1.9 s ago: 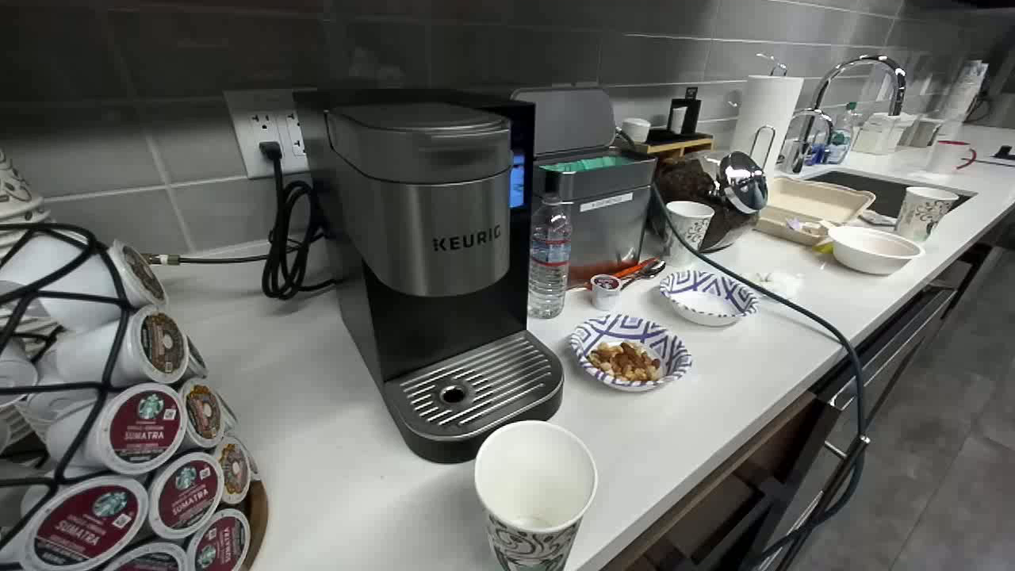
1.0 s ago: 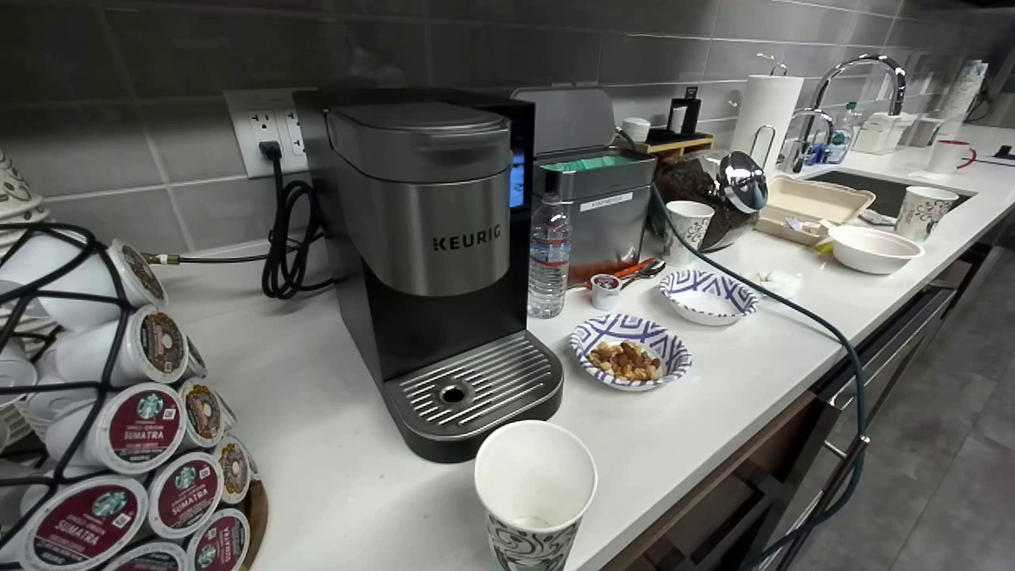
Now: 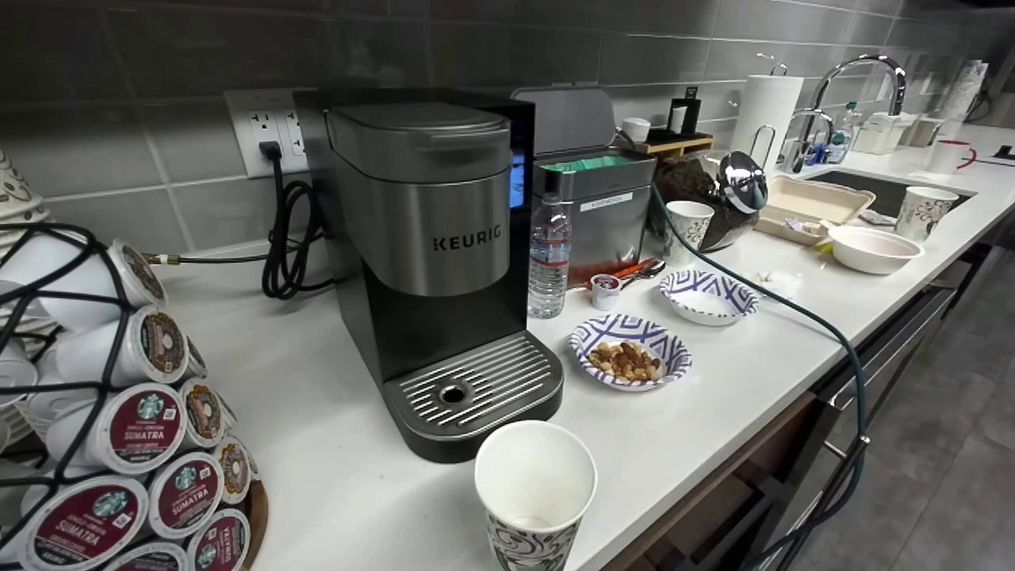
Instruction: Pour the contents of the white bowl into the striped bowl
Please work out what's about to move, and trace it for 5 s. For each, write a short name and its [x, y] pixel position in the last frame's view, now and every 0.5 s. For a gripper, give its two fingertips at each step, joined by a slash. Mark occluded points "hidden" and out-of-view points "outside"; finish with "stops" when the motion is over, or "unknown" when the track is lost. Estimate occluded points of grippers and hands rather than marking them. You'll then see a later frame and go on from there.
gripper: outside outside outside outside outside outside outside [998, 226]/[964, 184] [960, 254]/[930, 215] [948, 256]/[916, 221] [919, 254]/[899, 233]

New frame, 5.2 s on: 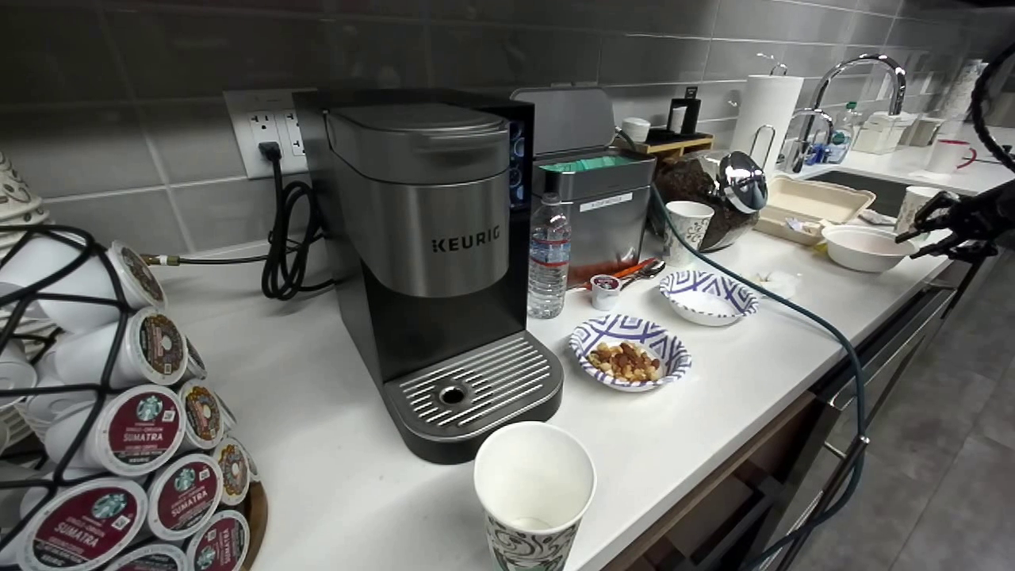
white bowl: [869, 247] [868, 240] [875, 178] [854, 140] [824, 155] [759, 171] [739, 173] [735, 177] [736, 197] [738, 218] [739, 229]
orange baby carrots: hidden [853, 247] hidden hidden hidden hidden [733, 194] [731, 199] [734, 219] [737, 239] [739, 249]
gripper: [914, 256]/[899, 240] [910, 248]/[908, 246] [916, 183]/[914, 181] [899, 147]/[897, 144] [864, 157]/[862, 155] [795, 166]/[793, 165] [773, 160]/[770, 160] [770, 165]/[767, 165] [756, 190]/[754, 190] [762, 200]/[761, 202] [766, 190]/[765, 192]

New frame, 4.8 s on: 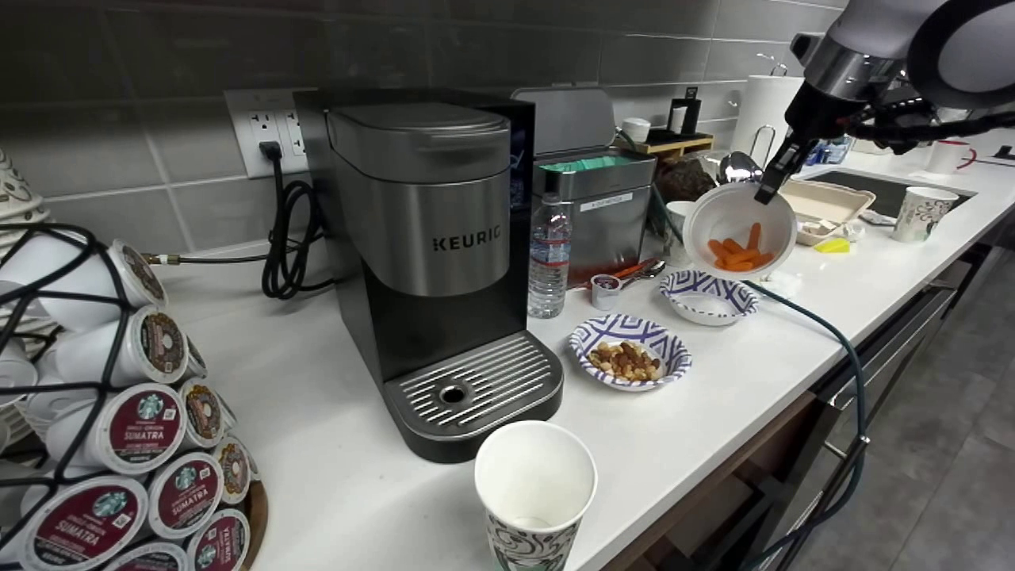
white bowl: [739, 230] [738, 228] [737, 225] [730, 223] [733, 220] [731, 209] [725, 200] [718, 192] [717, 189] [721, 218] [760, 248]
orange baby carrots: [739, 251] [738, 248] [737, 245] [730, 242] [735, 239] [728, 236] [709, 290] [705, 294] [703, 307] stops
gripper: [763, 198]/[762, 199] [770, 184]/[769, 186] [766, 182]/[764, 184] [742, 182]/[741, 185] [736, 176]/[736, 179] [732, 162]/[733, 165] [722, 156]/[722, 159] [715, 142]/[716, 146] [711, 141]/[712, 145] [715, 169]/[715, 172] [785, 215]/[784, 218]

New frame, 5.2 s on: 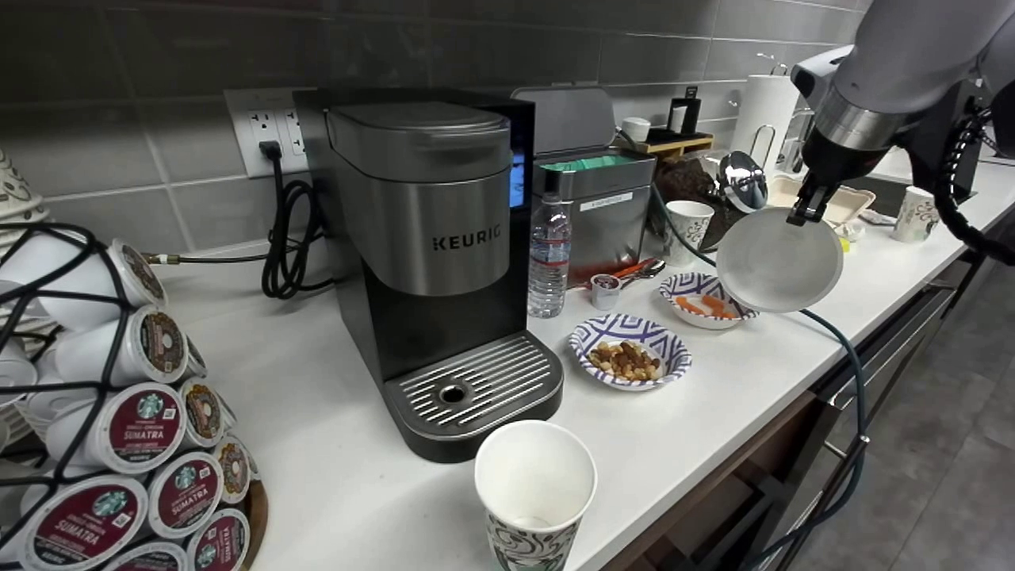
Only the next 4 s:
white bowl: [779, 260] [821, 269] [883, 283] [877, 278] [848, 229] [828, 244] [825, 268] stops
gripper: [795, 216]/[794, 219] [849, 235]/[846, 237] [925, 276]/[922, 277] [925, 279]/[921, 278] [893, 233]/[890, 231] [870, 244]/[867, 242] [876, 293]/[863, 284] [874, 257]/[834, 246] [887, 279]/[839, 287]

